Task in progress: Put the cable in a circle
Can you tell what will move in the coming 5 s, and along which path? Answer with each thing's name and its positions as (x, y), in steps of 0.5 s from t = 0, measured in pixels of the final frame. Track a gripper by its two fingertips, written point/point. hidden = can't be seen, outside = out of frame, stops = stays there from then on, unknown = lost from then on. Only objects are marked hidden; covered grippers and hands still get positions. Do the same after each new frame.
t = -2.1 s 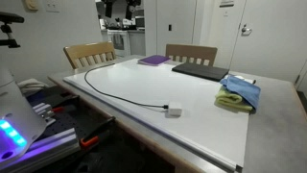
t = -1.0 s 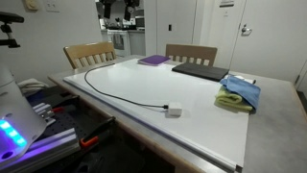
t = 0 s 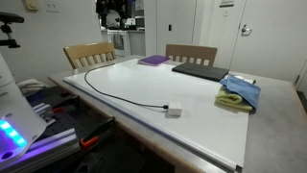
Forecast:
gripper: (123, 29)/(105, 26) (121, 37)/(105, 33) (119, 44)/(105, 40) (117, 48)/(103, 45) (117, 50)/(103, 46) (113, 51)/(100, 47) (110, 54)/(98, 51) (112, 57)/(101, 54) (112, 59)/(101, 56) stops

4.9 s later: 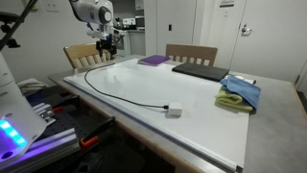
gripper: (112, 59)/(102, 57) (111, 61)/(103, 58) (107, 64)/(101, 60) (105, 64)/(100, 60) (104, 67)/(99, 63) (104, 67)/(100, 63) (104, 66)/(102, 65) (104, 65)/(104, 65) (106, 64)/(106, 64) (112, 59)/(112, 59) (120, 58)/(120, 58)

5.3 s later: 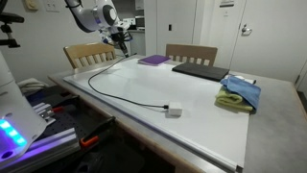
black cable with white charger: (134, 90) (135, 90) (135, 90) (136, 92) (136, 93) (137, 95) (137, 95) stops
gripper: (127, 57)/(127, 57) (131, 55)/(131, 55) (133, 56)/(133, 56) (139, 61)/(139, 61) (141, 68)/(141, 68) (145, 70)/(145, 70) (145, 75)/(146, 74) (146, 76)/(147, 76) (142, 74)/(142, 74) (142, 76)/(143, 76) (143, 76)/(146, 76)

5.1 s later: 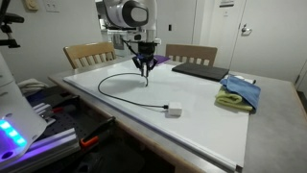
gripper: (143, 76)/(147, 76) (142, 75)/(155, 75) (136, 72)/(154, 74) (137, 73)/(155, 75) (139, 74)/(155, 76) (144, 76)/(155, 77) (159, 80)/(163, 81) (162, 82)/(165, 83) (165, 85)/(169, 86) (177, 98)/(179, 93) (173, 111)/(173, 100)

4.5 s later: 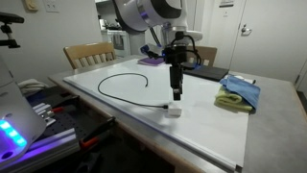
black cable with white charger: (140, 97) (140, 97) (140, 97) (140, 97) (138, 95) (136, 91) (134, 88) (134, 87) (132, 85) (131, 84) (130, 82)
gripper: (178, 99)/(179, 94) (172, 111)/(172, 100) (169, 114)/(169, 102) (169, 114)/(169, 107) (168, 108)/(167, 102) (172, 99)/(170, 96) (173, 96)/(170, 93) (170, 88)/(164, 86) (169, 87)/(163, 86) (166, 82)/(158, 81) (163, 75)/(155, 75)

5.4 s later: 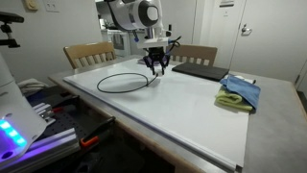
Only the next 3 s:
gripper: (163, 74)/(154, 75) (156, 73)/(148, 74) (153, 72)/(146, 74) (144, 71)/(137, 74) (137, 72)/(133, 75) (135, 73)/(132, 76) (137, 67)/(131, 73)

